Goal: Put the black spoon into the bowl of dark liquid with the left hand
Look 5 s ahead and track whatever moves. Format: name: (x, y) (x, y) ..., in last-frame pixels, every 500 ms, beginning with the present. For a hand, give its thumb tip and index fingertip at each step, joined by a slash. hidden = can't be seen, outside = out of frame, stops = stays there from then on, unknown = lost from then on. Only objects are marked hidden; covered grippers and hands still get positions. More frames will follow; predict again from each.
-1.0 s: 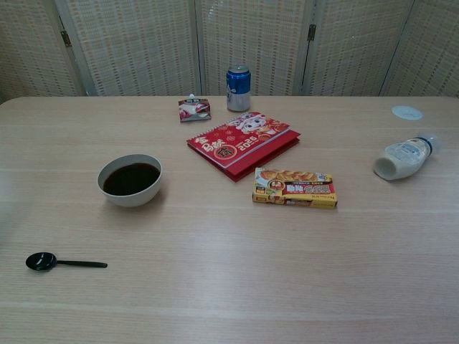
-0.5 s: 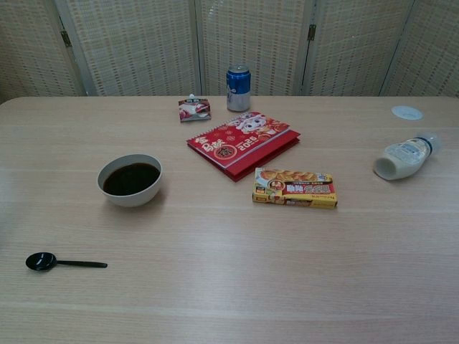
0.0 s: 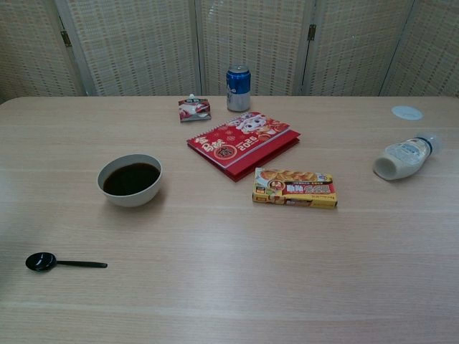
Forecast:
black plastic spoon: (62, 263) (62, 263) (62, 263) (62, 263) (62, 263) (62, 263) (60, 261) (58, 248) (63, 216) (86, 166) (134, 164)
left robot hand: outside (27, 241)/(43, 213) (67, 267)/(81, 244) (84, 272)/(93, 254) (89, 271)/(96, 257) (93, 268)/(95, 260) (91, 266)/(92, 260) (87, 259)/(88, 254) (89, 220)/(90, 213) (105, 156)/(106, 150) (153, 153)/(152, 148)

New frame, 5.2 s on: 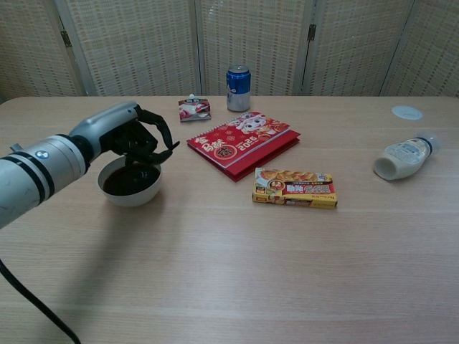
black plastic spoon: (153, 163) (150, 171) (147, 177) (147, 179) (136, 175) (137, 176) (143, 177) (134, 178) (147, 177) (134, 174) (129, 182)
left robot hand: (171, 152)/(171, 148) (171, 159)/(170, 155) (169, 166)/(167, 161) (170, 169)/(168, 164) (159, 166)/(157, 162) (160, 166)/(158, 162) (166, 168)/(165, 164) (158, 171)/(156, 166) (172, 169)/(171, 165) (158, 166)/(156, 161) (140, 168)/(141, 140)

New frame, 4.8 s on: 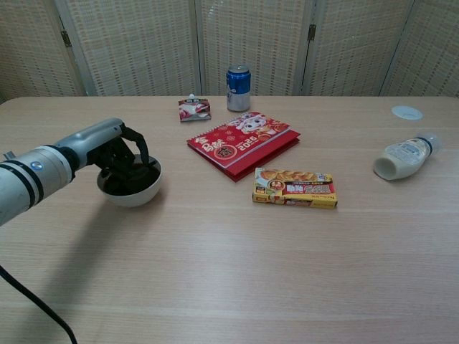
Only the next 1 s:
black plastic spoon: (125, 178) (136, 188) (134, 188)
left robot hand: (148, 169)/(146, 164) (129, 166)/(133, 104) (29, 150)/(37, 78)

